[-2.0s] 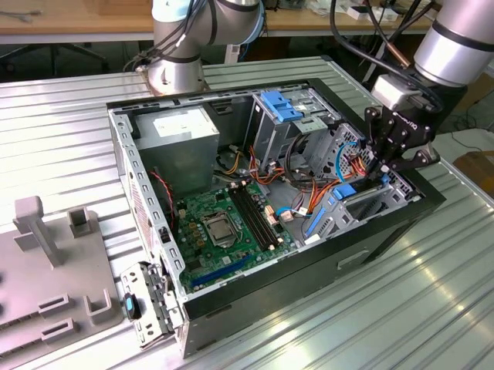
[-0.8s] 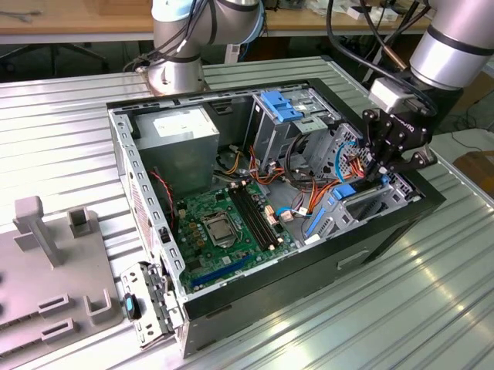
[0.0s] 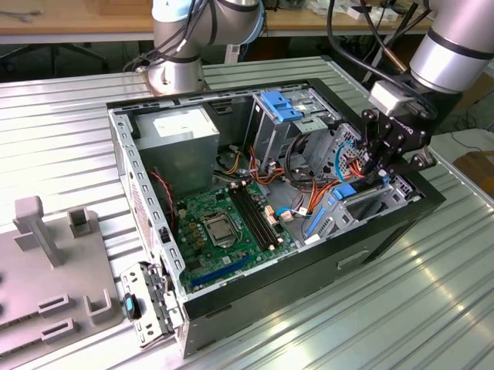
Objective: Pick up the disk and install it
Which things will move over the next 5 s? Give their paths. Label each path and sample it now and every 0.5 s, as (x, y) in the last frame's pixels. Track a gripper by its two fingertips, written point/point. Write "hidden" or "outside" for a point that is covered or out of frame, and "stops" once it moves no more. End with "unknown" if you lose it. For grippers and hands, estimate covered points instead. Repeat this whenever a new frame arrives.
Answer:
gripper: (369, 172)/(374, 178) (372, 168)/(378, 174) (374, 170)/(376, 172) (375, 170)/(375, 171) (375, 170)/(376, 170) (375, 170)/(376, 170) (383, 158)/(384, 158) (394, 142)/(395, 142) (401, 132)/(402, 133) (403, 134)/(403, 134) (399, 135)/(399, 136)

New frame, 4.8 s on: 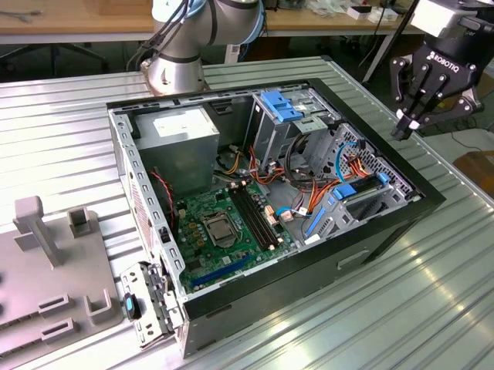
gripper: (402, 134)/(402, 134) (393, 135)/(393, 135) (376, 128)/(376, 128) (370, 128)/(371, 129) (366, 131)/(367, 131) (367, 132)/(367, 132) (363, 130)/(371, 136) (362, 131)/(372, 138) (360, 129)/(370, 135) (363, 133)/(374, 138) (361, 133)/(371, 138)

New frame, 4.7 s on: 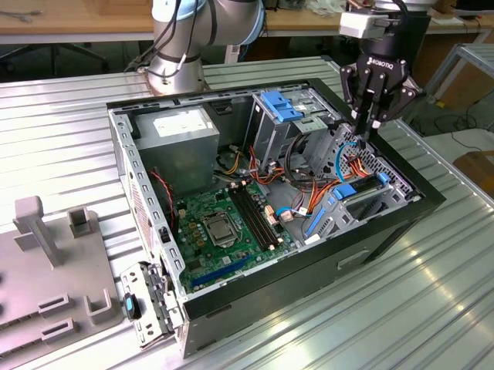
gripper: (362, 132)/(372, 138) (361, 134)/(372, 139) (362, 136)/(372, 141) (360, 136)/(371, 140) (361, 137)/(372, 141) (362, 139)/(373, 143) (363, 140)/(375, 144) (365, 142)/(376, 145) (365, 142)/(376, 145) (362, 143)/(373, 147) (359, 147)/(370, 150)

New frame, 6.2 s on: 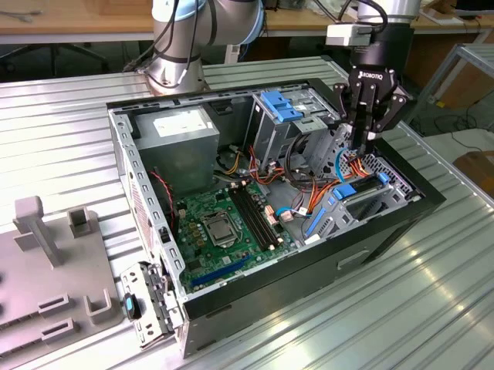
gripper: (358, 147)/(368, 151) (358, 147)/(368, 151) (359, 147)/(368, 151) (363, 148)/(366, 149) (364, 149)/(367, 150) (368, 154)/(371, 155) (369, 159)/(372, 161) (366, 162)/(369, 163) (367, 166)/(370, 168) stops

